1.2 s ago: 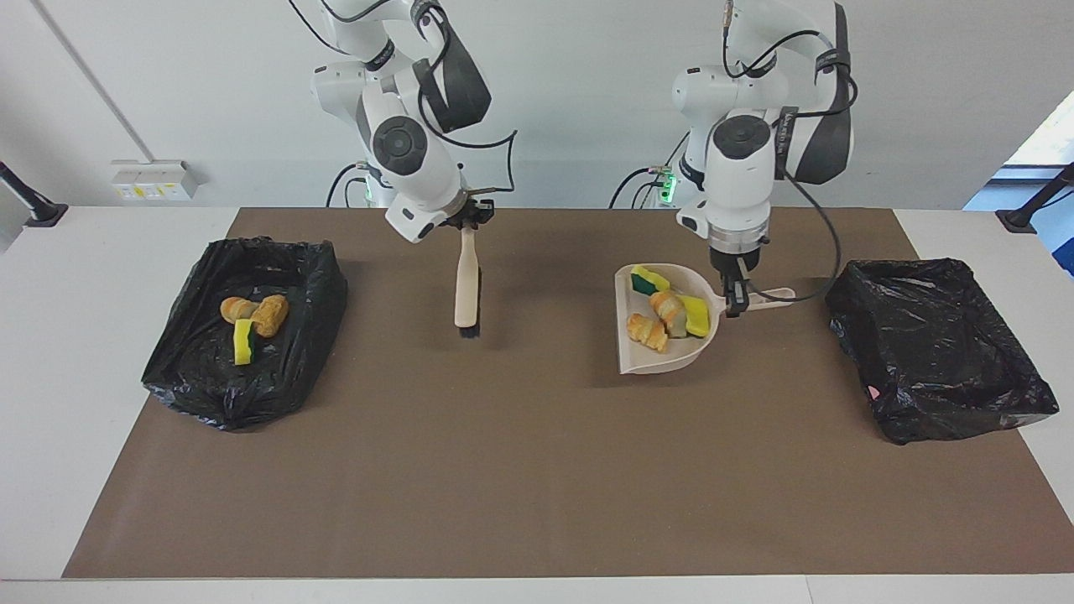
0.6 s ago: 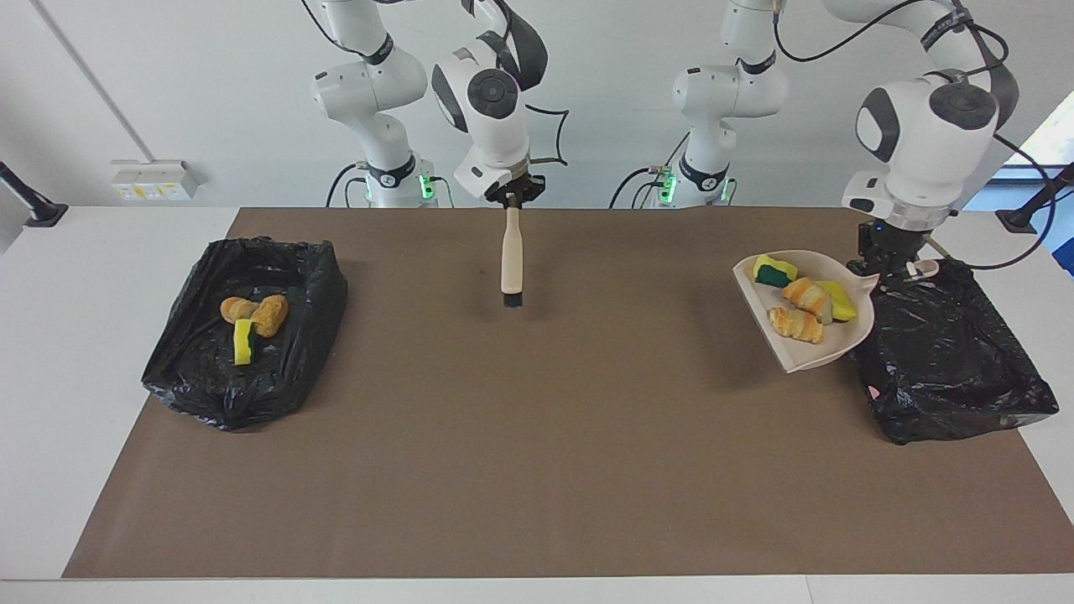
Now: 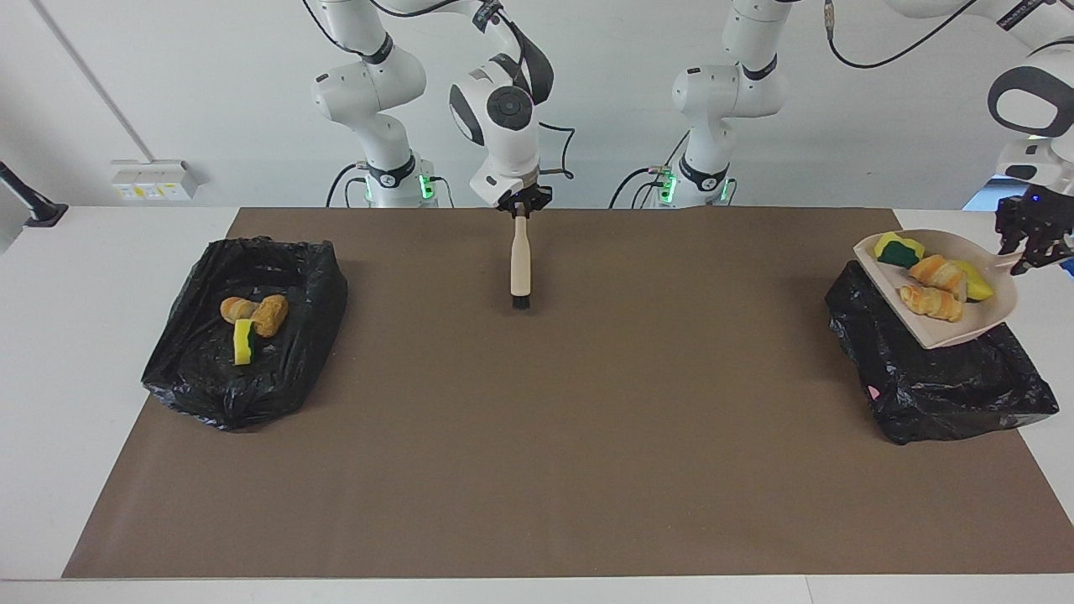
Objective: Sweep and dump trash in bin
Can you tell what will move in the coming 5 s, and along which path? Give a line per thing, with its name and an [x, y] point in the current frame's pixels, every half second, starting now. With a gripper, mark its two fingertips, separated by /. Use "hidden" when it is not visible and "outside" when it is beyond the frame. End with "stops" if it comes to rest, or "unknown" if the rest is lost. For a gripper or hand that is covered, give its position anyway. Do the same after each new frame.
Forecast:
beige dustpan: [940, 285] [994, 297] [1009, 308] [1009, 310] [1017, 298] [1031, 284] [1040, 277] [1004, 299] [901, 337] [768, 365] [674, 386]
yellow-green sponge: [898, 250] [949, 262] [964, 278] [945, 294] [922, 300] [920, 300] [918, 300] [918, 300] hidden [918, 300] [918, 300]
yellow-green sponge: [970, 280] [1026, 289] [1042, 297] [1028, 300] [990, 297] [984, 298] [995, 307] [1001, 333] stops
croissant: [940, 277] [993, 288] [1008, 300] [994, 307] [968, 315] [963, 323] [964, 325] [963, 324] hidden [963, 324] [963, 324]
croissant: [930, 302] [982, 316] [995, 328] [981, 335] [956, 341] [950, 344] [950, 344] [950, 344] hidden [950, 344] [950, 344]
robot's left gripper: [1004, 260]/[1017, 272] outside outside outside outside outside outside outside [939, 272]/[959, 281] [775, 300]/[793, 304] [672, 319]/[689, 320]
robot's right gripper: [516, 216]/[527, 216] [520, 218]/[531, 218] [521, 224]/[532, 224] [515, 223]/[546, 223] [509, 232]/[550, 232] [459, 263]/[505, 263] [410, 262]/[461, 262] [393, 241]/[447, 242] [325, 220]/[381, 226] [226, 170]/[287, 172] [225, 170]/[285, 173]

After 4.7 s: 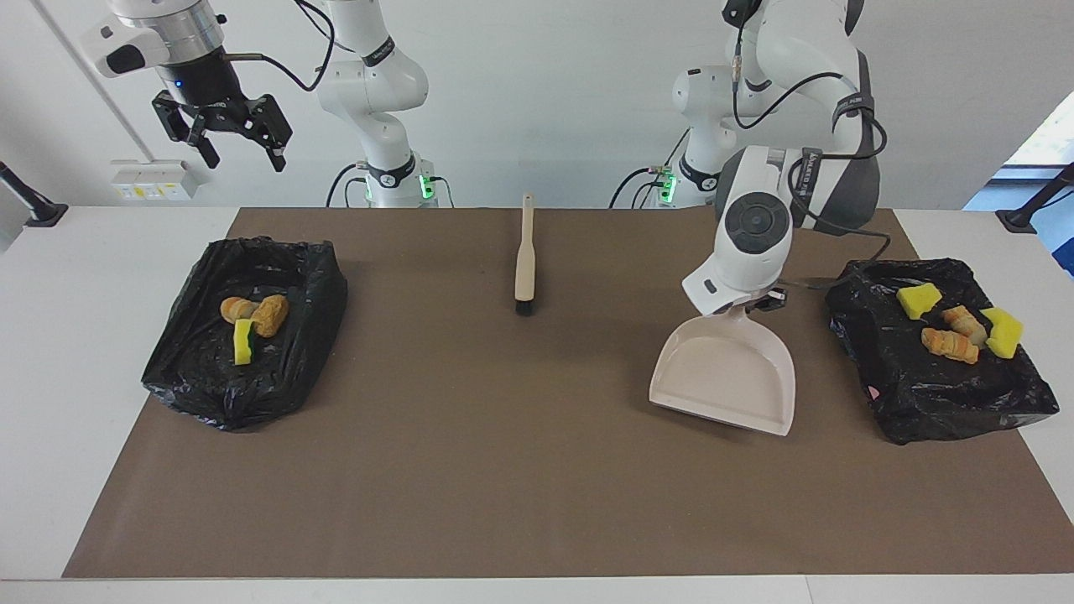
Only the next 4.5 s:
beige dustpan: [725, 369] [647, 396] [567, 422] [551, 423] [542, 420] stops
robot's left gripper: [733, 305]/[750, 309] [639, 331]/[656, 332] [555, 362]/[571, 362] [538, 364]/[554, 364] [531, 360]/[548, 361] [531, 361]/[554, 361] [558, 341]/[609, 344] [688, 291]/[747, 293] [782, 220]/[843, 224] [819, 185]/[883, 188]

